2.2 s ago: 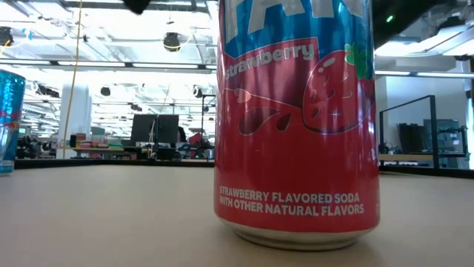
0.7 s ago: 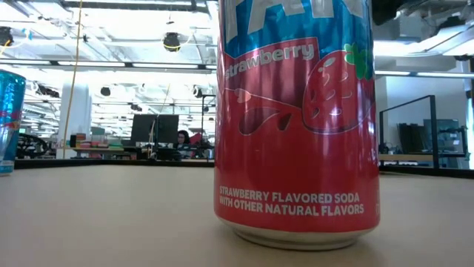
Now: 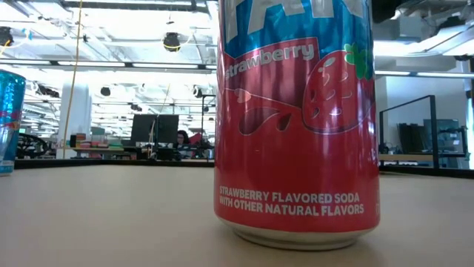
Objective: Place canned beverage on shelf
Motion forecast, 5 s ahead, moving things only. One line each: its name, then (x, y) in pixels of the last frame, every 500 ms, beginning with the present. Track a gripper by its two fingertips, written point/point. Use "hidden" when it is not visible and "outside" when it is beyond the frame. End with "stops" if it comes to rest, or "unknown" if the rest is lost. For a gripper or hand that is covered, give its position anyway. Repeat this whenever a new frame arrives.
pink and white can: hidden hidden hidden (44, 67) (210, 86) hidden hidden hidden hidden hidden hidden
robot's left gripper: outside outside outside outside (211, 80)/(206, 57) (250, 110)/(251, 99) (229, 100)/(228, 84) (157, 32)/(146, 14) (135, 40)/(139, 29) (117, 73)/(132, 65) (126, 75)/(124, 65)
robot's right gripper: (302, 31)/(302, 31) (301, 29)/(301, 29) (301, 29)/(301, 29) (298, 46)/(298, 46) (295, 72)/(295, 72) (300, 84)/(300, 84) (300, 83)/(299, 83) (315, 83)/(315, 84) (294, 58)/(294, 59) (272, 43)/(272, 48) (251, 65)/(251, 77)

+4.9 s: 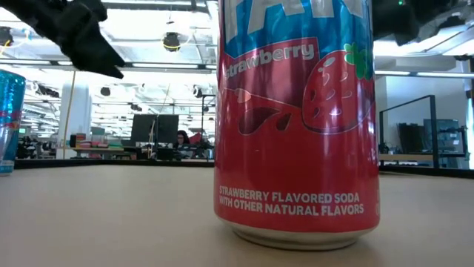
robot's left gripper: (125, 76)/(126, 66) (121, 80)/(123, 73) (121, 81)/(123, 74) (119, 81)/(124, 75) (118, 80)/(124, 75) (118, 80)/(124, 75) (119, 80)/(124, 75) (119, 80)/(124, 75) (120, 81)/(124, 77) (121, 85)/(125, 82) (121, 86)/(125, 82)
robot's right gripper: (257, 67)/(256, 76) (250, 66)/(251, 80) (262, 79)/(256, 90) (264, 79)/(255, 94) (268, 91)/(256, 99) (266, 108)/(254, 114) (248, 86)/(246, 96) (270, 88)/(262, 100) (270, 100)/(263, 108) (270, 106)/(263, 112) (266, 104)/(263, 107)

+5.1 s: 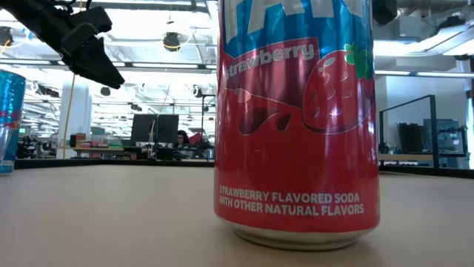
robot's right gripper: (268, 100)/(266, 103) (311, 74)/(310, 79) (319, 94)/(322, 98) (314, 108)/(319, 112) (313, 110)/(318, 114) (314, 110)/(319, 114) (312, 109)/(318, 112) (295, 51)/(297, 70) outside outside outside/(250, 32)

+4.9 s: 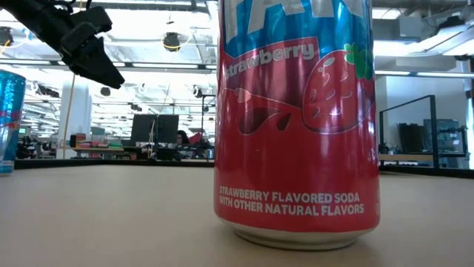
red strawberry Fanta can: (296, 122) (296, 122) (300, 118) (304, 81) (337, 83) (353, 94) (355, 113) (355, 124) (355, 125) (351, 127) (351, 127)
robot's right gripper: outside/(253, 21) outside/(255, 44) outside/(255, 29) outside/(286, 21) (337, 53)/(329, 62) (354, 71)/(354, 76) (349, 93)/(353, 98) (351, 104)/(355, 109) (351, 105)/(355, 109) (346, 110)/(351, 115) (346, 107)/(352, 113)

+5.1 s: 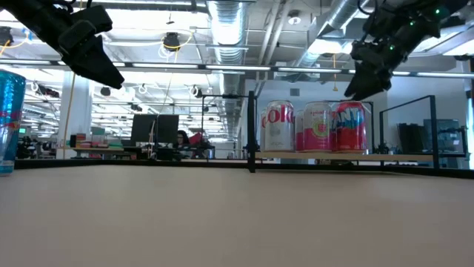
robot's right gripper: (345, 103)/(352, 109) (341, 90)/(355, 98) (344, 91)/(363, 94) (343, 101)/(364, 104) (336, 100)/(357, 104) (333, 108)/(354, 110) (334, 112)/(355, 111) (332, 112)/(353, 111) (332, 113)/(351, 109) (326, 84)/(340, 88) (371, 123)/(372, 123)

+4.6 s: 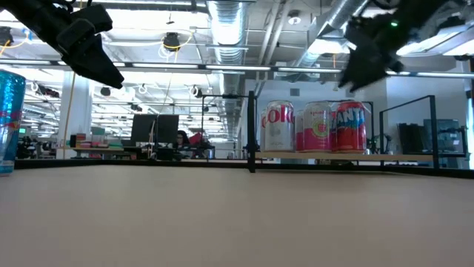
robot's right gripper: (337, 94)/(349, 98) (372, 125)/(372, 125) (360, 130)/(360, 130) (363, 131)/(363, 131) (345, 123)/(345, 123) (354, 126)/(354, 126) (349, 121)/(350, 121) (436, 5)/(436, 6) outside outside outside

